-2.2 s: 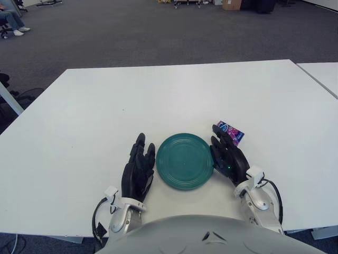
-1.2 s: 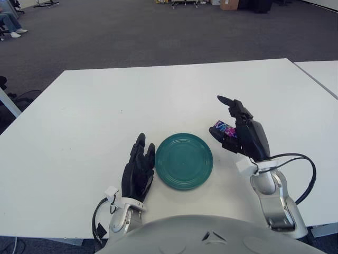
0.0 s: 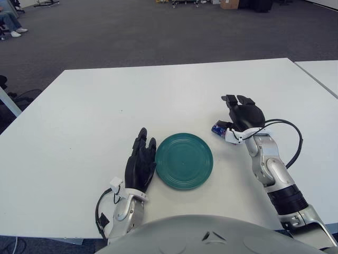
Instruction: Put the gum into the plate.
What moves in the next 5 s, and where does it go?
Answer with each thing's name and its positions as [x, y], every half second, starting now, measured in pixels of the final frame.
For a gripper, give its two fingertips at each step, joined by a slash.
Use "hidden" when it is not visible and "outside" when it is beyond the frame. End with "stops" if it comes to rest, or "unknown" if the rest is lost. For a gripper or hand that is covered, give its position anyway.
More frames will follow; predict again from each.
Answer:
left gripper: [142, 149]/[144, 129] [138, 144]/[140, 126] [137, 143]/[138, 125] [137, 144]/[140, 126] [138, 145]/[142, 128] [139, 146]/[144, 129] [136, 148]/[143, 131] stops
right gripper: [218, 123]/[222, 98] [215, 129]/[218, 103] [214, 134]/[216, 107] [219, 140]/[221, 113] [225, 146]/[228, 120] [231, 152]/[234, 126] [235, 155]/[237, 131] [235, 155]/[237, 131] [232, 151]/[236, 129] [230, 147]/[234, 124] [228, 146]/[231, 123]

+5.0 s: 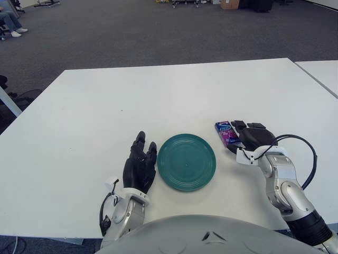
left gripper: [134, 148]/[142, 132] [133, 148]/[143, 133] [133, 148]/[143, 133] [133, 148]/[144, 133] [133, 149]/[144, 134] [132, 150]/[144, 134] [133, 151]/[145, 135] [135, 153]/[147, 136] [136, 155]/[148, 137] stops
right gripper: [228, 146]/[231, 123] [222, 148]/[227, 123] [219, 149]/[224, 123] [218, 149]/[223, 123] [217, 149]/[222, 122] [217, 150]/[223, 124] [218, 147]/[226, 121] [219, 144]/[228, 118] [221, 145]/[231, 118] [226, 148]/[232, 121] [226, 149]/[231, 122]

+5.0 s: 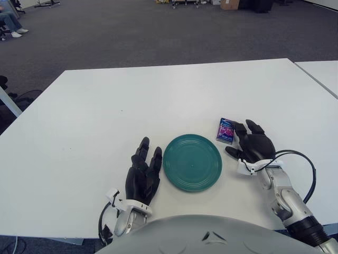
left gripper: [134, 156]/[146, 138] [134, 157]/[146, 138] [134, 157]/[146, 138] [133, 157]/[146, 138] [133, 158]/[145, 138] [133, 159]/[144, 139] [132, 160]/[143, 140] [131, 161]/[142, 141] [130, 162]/[141, 142] [129, 162]/[140, 140] [128, 161]/[139, 137]
right gripper: [226, 149]/[231, 122] [228, 143]/[227, 114] [230, 136]/[223, 106] [232, 132]/[219, 101] [233, 131]/[215, 103] [234, 130]/[211, 105] [235, 131]/[209, 109] [238, 134]/[208, 114] [240, 137]/[207, 120] [241, 139]/[207, 122] [242, 141]/[208, 124]

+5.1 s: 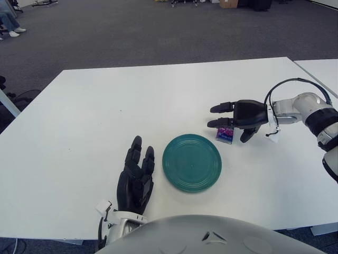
purple and blue gum pack: [226, 131] [226, 131] [226, 131] [226, 131] [228, 132] [231, 133] stops
left gripper: [128, 161]/[138, 137] [126, 166]/[137, 135] [121, 169]/[133, 135] [115, 170]/[129, 135] [110, 169]/[128, 137] [111, 168]/[130, 138] [111, 168]/[131, 139] [111, 167]/[132, 139] [111, 167]/[133, 138] [111, 167]/[134, 138] [104, 166]/[131, 132]
right gripper: [242, 141]/[208, 125] [241, 144]/[210, 127] [239, 148]/[208, 130] [237, 151]/[207, 132] [234, 149]/[212, 134] [230, 143]/[219, 134] [228, 139]/[221, 133] [226, 131]/[223, 130] [231, 134]/[214, 122] [234, 143]/[218, 121] [240, 144]/[225, 120]

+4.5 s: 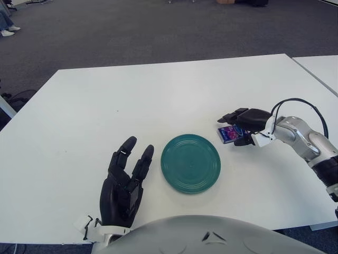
purple and blue gum pack: [233, 133] [233, 133] [233, 133] [234, 132] [235, 129] [236, 127] [236, 127] [239, 124] [250, 120] stops
left gripper: [111, 167]/[134, 138] [104, 166]/[131, 132] [98, 164]/[129, 126] [99, 165]/[132, 125] [101, 166]/[133, 125] [101, 166]/[134, 126] [100, 168]/[132, 126] [99, 168]/[131, 127] [99, 168]/[131, 127] [100, 169]/[133, 129] [102, 171]/[135, 133]
right gripper: [234, 143]/[218, 121] [240, 144]/[225, 120] [245, 145]/[233, 118] [242, 144]/[233, 118] [239, 141]/[234, 116] [238, 138]/[235, 114] [238, 137]/[235, 114] [241, 133]/[241, 114] [254, 129]/[254, 112] [256, 127]/[256, 110] [254, 126]/[254, 109]

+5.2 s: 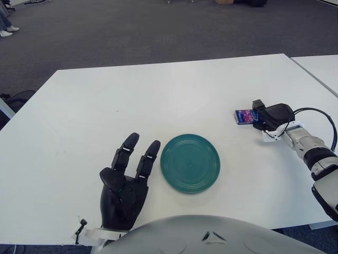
purple and blue gum pack: [250, 117] [234, 117] [226, 122] [226, 124] [218, 131] [211, 138] [206, 145] [206, 154] [206, 159] [202, 158] [201, 158]
left gripper: [104, 171]/[136, 134] [107, 175]/[122, 150] [116, 175]/[121, 151] [121, 172]/[125, 150] [124, 169]/[128, 146] [128, 167]/[132, 143] [132, 163]/[135, 139] [136, 157]/[138, 135] [140, 153]/[139, 131] [142, 156]/[139, 136] [139, 153]/[137, 132]
right gripper: [253, 125]/[254, 108] [241, 124]/[238, 106] [234, 128]/[226, 109] [233, 130]/[222, 111] [226, 137]/[213, 118] [219, 143]/[204, 125] [216, 150]/[198, 133] [216, 159]/[197, 142] [215, 164]/[197, 147] [209, 164]/[187, 139] [205, 165]/[183, 134]

